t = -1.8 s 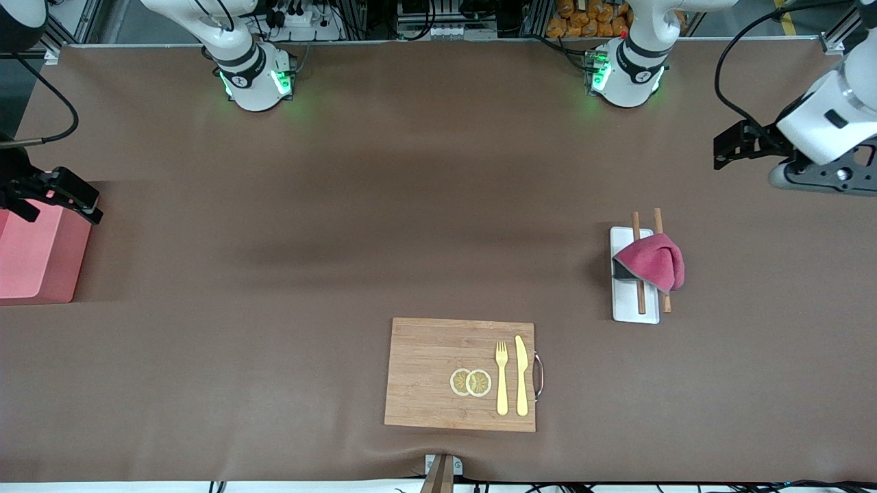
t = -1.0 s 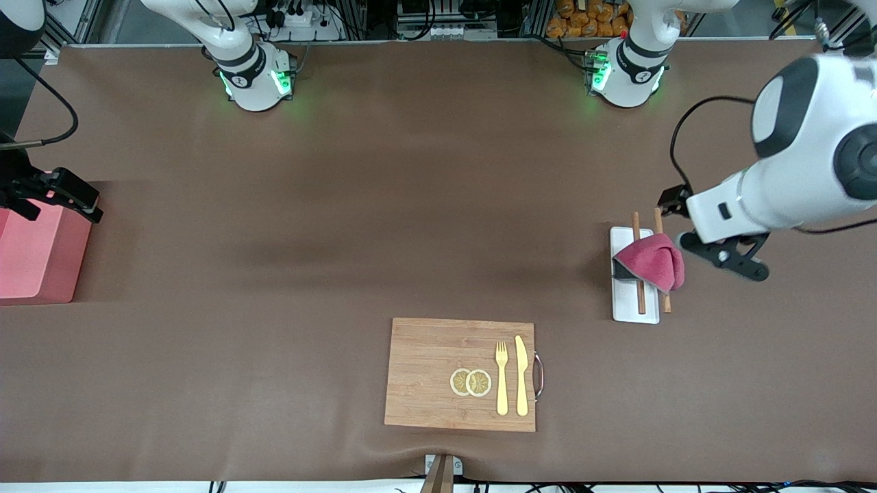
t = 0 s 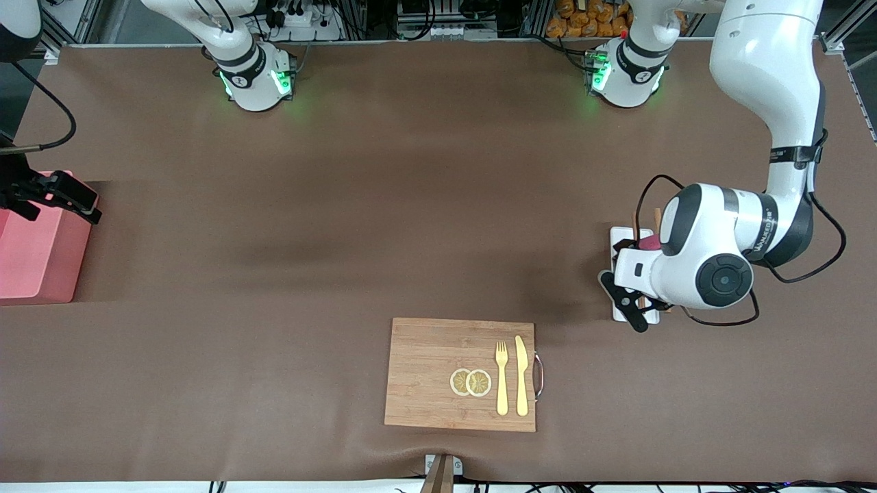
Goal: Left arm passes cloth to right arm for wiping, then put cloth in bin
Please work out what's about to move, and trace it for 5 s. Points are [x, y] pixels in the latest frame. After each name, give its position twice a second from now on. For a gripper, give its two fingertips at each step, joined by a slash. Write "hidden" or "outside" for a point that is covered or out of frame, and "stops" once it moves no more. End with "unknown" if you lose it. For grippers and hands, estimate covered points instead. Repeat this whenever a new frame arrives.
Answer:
pink cloth: [652, 260] [652, 260] [652, 260] [652, 260] [677, 274] [623, 254] [469, 226] [357, 201] [334, 199] stops
robot's left gripper: [619, 256]/[643, 291] [626, 259]/[649, 292] [630, 262]/[645, 282] [638, 271]/[639, 272] [652, 266]/[654, 267] [598, 237]/[599, 238] [464, 209]/[466, 210] [354, 186]/[356, 187] [322, 180]/[323, 181] stops
robot's right gripper: [39, 216]/[96, 219] [40, 217]/[97, 221] [44, 219]/[100, 223] [45, 219]/[101, 223] [47, 220]/[103, 222] [48, 219]/[104, 222] [95, 196]/[135, 214] [179, 174]/[204, 209] [216, 158]/[231, 204] [269, 165]/[283, 211] [324, 163]/[337, 200]

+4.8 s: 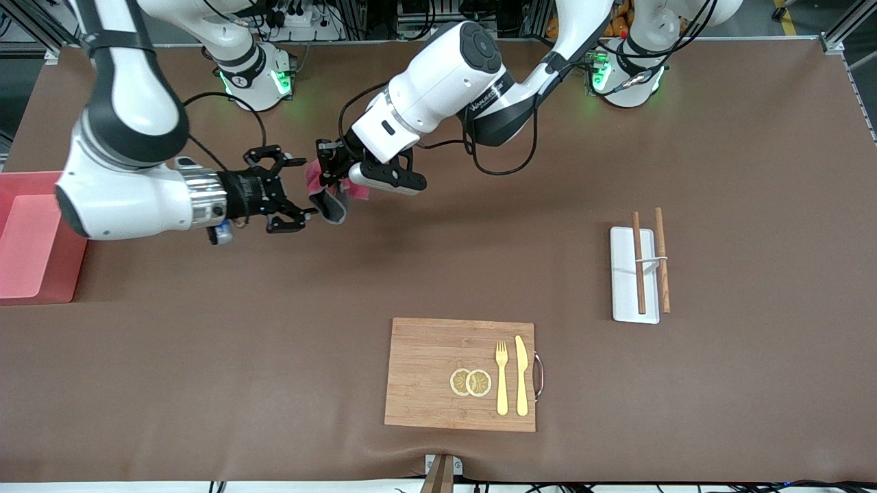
pink cloth: [333, 193] [332, 198] [331, 202] [330, 222] [316, 250] [242, 260] [173, 261] [169, 264] [280, 258] [291, 256] [157, 236]
robot's left gripper: [321, 181]/[323, 181] [321, 180]/[323, 181] [315, 186]/[340, 191] [373, 243]/[415, 242] [487, 268]/[531, 261] [625, 256]/[672, 254] [691, 225]/[746, 226] [707, 167]/[764, 174] [713, 163]/[774, 168] [713, 168]/[774, 168] [724, 170]/[783, 169]
robot's right gripper: [305, 163]/[319, 207] [325, 170]/[332, 188] [320, 184]/[321, 186] [311, 220]/[313, 222] [321, 244]/[322, 245] [184, 259]/[186, 260] [82, 260]/[85, 260] [167, 268]/[169, 268] [299, 263]/[300, 264] [291, 258]/[293, 259] [127, 236]/[130, 237]

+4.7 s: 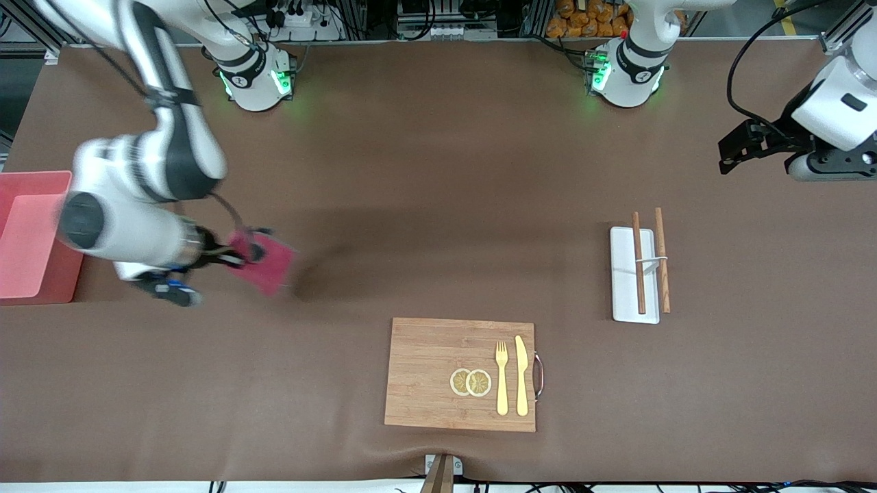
pink cloth: [260, 259] [93, 222] [4, 219] [11, 246] [19, 255] stops
robot's left gripper: [724, 170]/[784, 169] [726, 170]/[785, 169] [725, 161]/[784, 160] [723, 158]/[783, 157] [715, 155]/[774, 155] [701, 154]/[760, 155] [703, 155]/[762, 156] [705, 156]/[763, 156] [706, 159]/[765, 160] [708, 165]/[767, 165] [708, 168]/[768, 169]
robot's right gripper: [230, 256]/[233, 257] [54, 217]/[57, 217] outside outside outside outside [1, 255]/[50, 246] [35, 244]/[87, 239] outside/[22, 195] outside/[59, 180] outside/[45, 195]

